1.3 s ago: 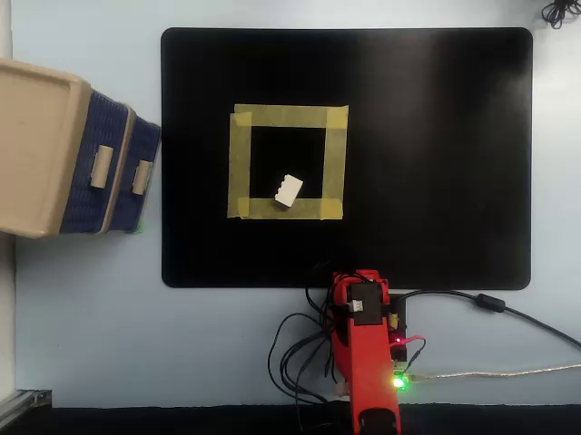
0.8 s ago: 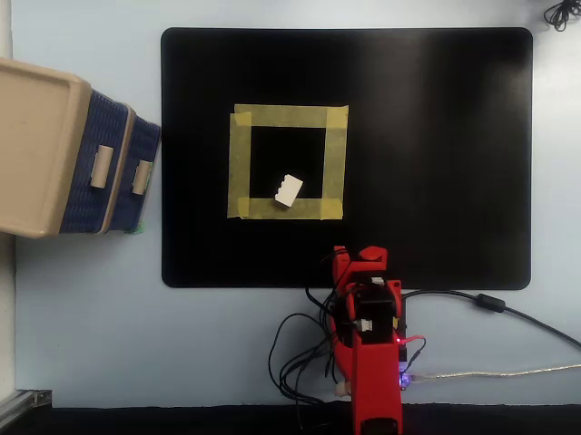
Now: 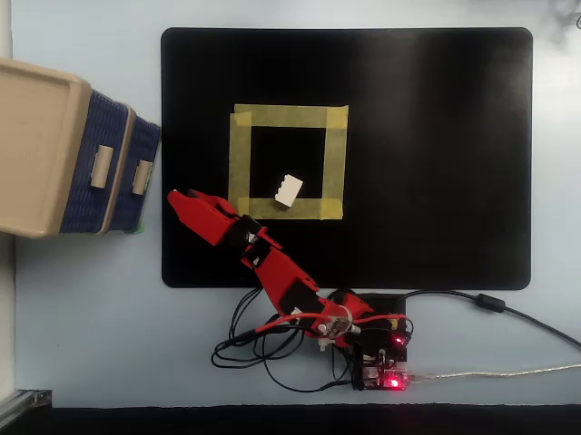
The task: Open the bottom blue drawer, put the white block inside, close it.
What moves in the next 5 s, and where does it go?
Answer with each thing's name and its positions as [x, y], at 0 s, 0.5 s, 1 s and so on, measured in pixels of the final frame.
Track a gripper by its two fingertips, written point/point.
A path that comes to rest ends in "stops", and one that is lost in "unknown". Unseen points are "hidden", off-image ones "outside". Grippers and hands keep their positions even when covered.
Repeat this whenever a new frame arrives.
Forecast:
white block: [289, 190] [289, 190] [289, 190] [289, 190] [289, 190] hidden hidden hidden [171, 187] [157, 178] [147, 172]
blue drawer with beige handle: [95, 166] [95, 166] [108, 169] [143, 178] [164, 184] [164, 184] [164, 184] [164, 184] [164, 184] [164, 184] [144, 178]
red robot gripper: [170, 193]/[189, 192] [144, 185]/[166, 182] [143, 183]/[163, 181] [183, 193]/[195, 194] [220, 200]/[229, 202] [243, 196]/[256, 199] [266, 191]/[283, 196] [248, 186]/[269, 192] [168, 179]/[195, 188] [189, 188]/[209, 189] [189, 187]/[208, 183]

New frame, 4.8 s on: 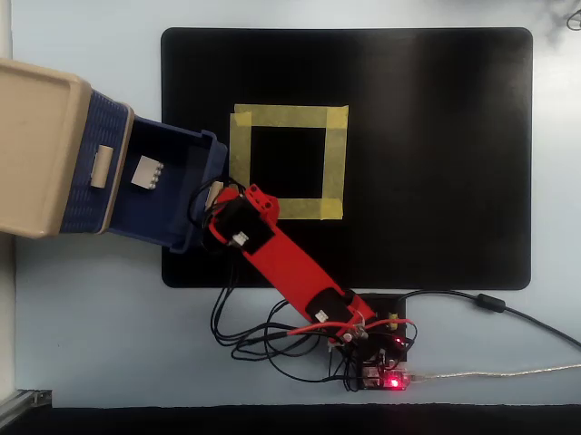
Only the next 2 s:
blue drawer with beige handle: [164, 184] [113, 169] [105, 167] [97, 166] [93, 165]
red robot gripper: [217, 196]/[231, 190] [148, 173]/[174, 172] [224, 219]/[246, 217] [301, 264]/[318, 262] [347, 292]/[361, 289]

